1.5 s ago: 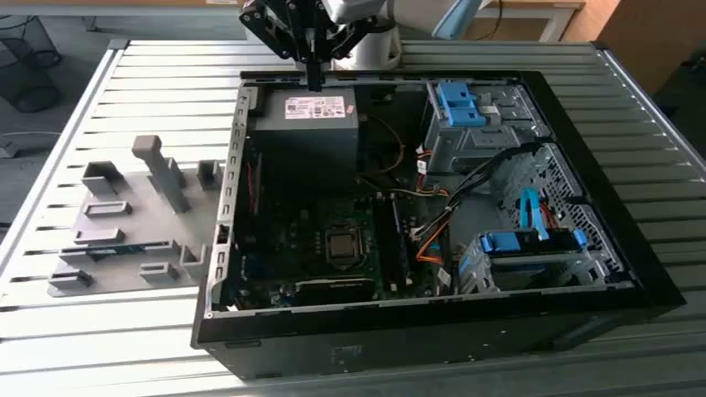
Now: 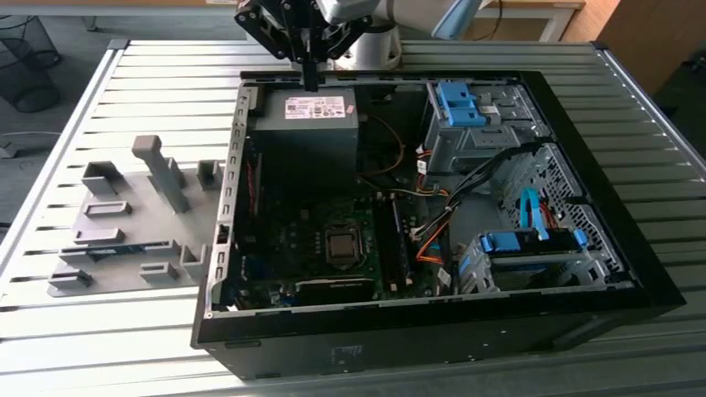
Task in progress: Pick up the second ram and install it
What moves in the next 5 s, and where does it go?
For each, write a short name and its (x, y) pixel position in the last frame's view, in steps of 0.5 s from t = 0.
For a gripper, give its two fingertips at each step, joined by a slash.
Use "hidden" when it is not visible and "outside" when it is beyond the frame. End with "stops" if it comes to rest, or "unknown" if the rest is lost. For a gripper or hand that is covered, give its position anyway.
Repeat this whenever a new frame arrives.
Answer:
gripper: (312, 92)/(312, 92) (311, 92)/(311, 92) (309, 92)/(309, 92) (308, 92)/(308, 92) (303, 92)/(302, 92) (302, 92)/(302, 92) (301, 92)/(301, 92) (300, 92)/(300, 92) (299, 92)/(299, 92) (297, 93)/(297, 93) (293, 93)/(293, 93)

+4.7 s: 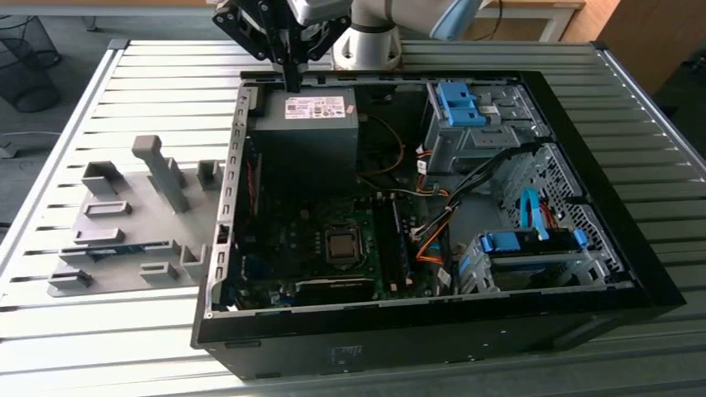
gripper: (295, 93)/(295, 93) (292, 93)/(292, 93) (289, 93)/(289, 93) (287, 93)/(287, 93) (285, 93)/(285, 93) (283, 93)/(283, 93) (281, 93)/(281, 93) (279, 93)/(278, 93) stops

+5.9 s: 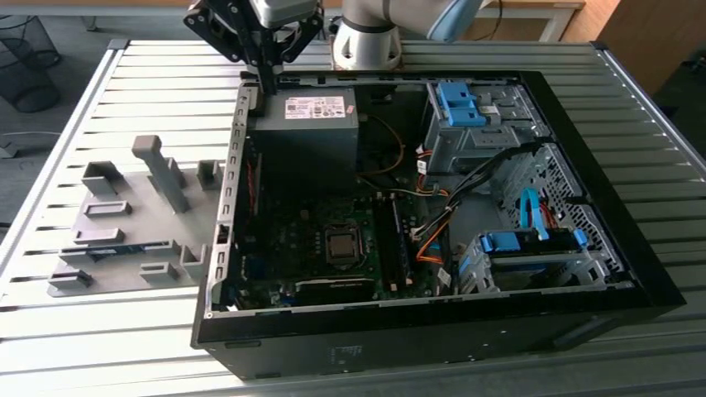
gripper: (272, 94)/(272, 94) (271, 94)/(270, 94) (269, 94)/(269, 94) (268, 94)/(268, 94) (266, 95)/(266, 95) (264, 95)/(264, 95) (263, 95)/(263, 95) (262, 95)/(261, 95) stops

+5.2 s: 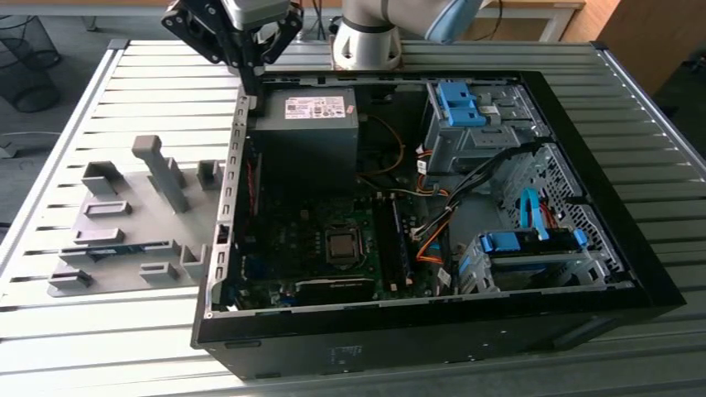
gripper: (255, 95)/(255, 95) (253, 95)/(253, 95) (251, 95)/(251, 95) (249, 95)/(249, 95) (246, 96)/(246, 96) (242, 96)/(242, 96) (239, 96)/(239, 96) (234, 96)/(234, 96) (230, 97)/(230, 97) (227, 97)/(226, 97) (222, 97)/(222, 97)

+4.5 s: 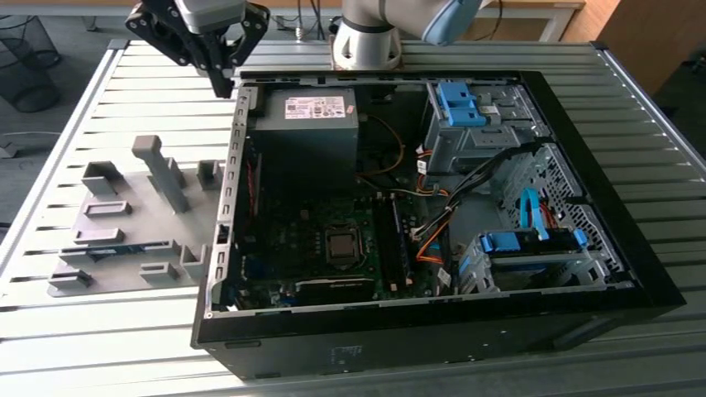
gripper: (227, 97)/(226, 97) (222, 97)/(222, 97) (217, 98)/(217, 98) (214, 98)/(213, 98) (210, 99)/(210, 99) (206, 99)/(206, 99) (202, 99)/(202, 99) (198, 100)/(198, 100) (191, 100)/(191, 100) (187, 101)/(187, 101) (183, 102)/(183, 102)

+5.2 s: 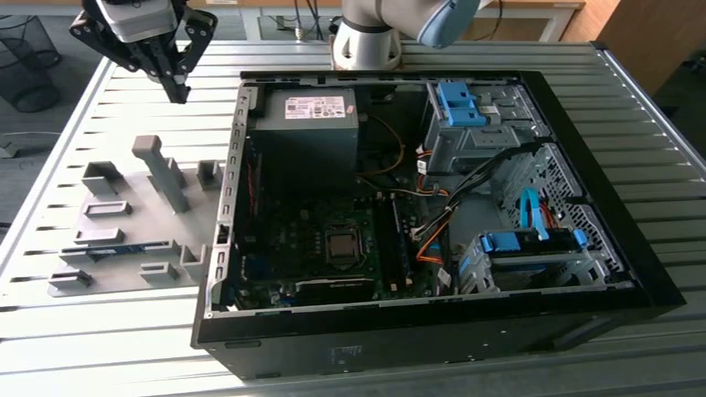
gripper: (182, 102)/(182, 102) (179, 103)/(179, 103) (176, 103)/(176, 103) (173, 104)/(172, 104) (167, 105)/(167, 105) (160, 105)/(159, 105) (153, 106)/(153, 106) (147, 107)/(147, 107) (140, 107)/(140, 107) (134, 108)/(134, 108) (124, 110)/(124, 110)

